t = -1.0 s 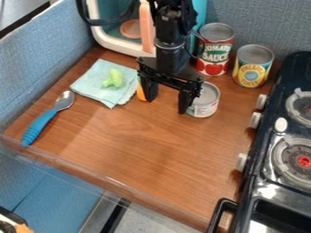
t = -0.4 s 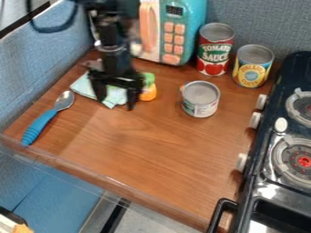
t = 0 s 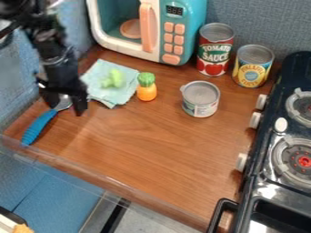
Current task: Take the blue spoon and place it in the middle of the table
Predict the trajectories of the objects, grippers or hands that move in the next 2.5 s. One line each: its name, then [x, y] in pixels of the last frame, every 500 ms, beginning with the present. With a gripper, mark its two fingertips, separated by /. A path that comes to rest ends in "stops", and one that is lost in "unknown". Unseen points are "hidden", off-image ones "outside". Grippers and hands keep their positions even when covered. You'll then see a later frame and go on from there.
blue-handled spoon: [47, 118] [47, 118] [51, 114] [62, 103] [112, 103] [141, 129]
black robot gripper: [53, 108]/[79, 116] [30, 116]/[55, 125] [33, 119]/[55, 126] [48, 110]/[63, 116] [99, 112]/[112, 119] [128, 137]/[142, 143]

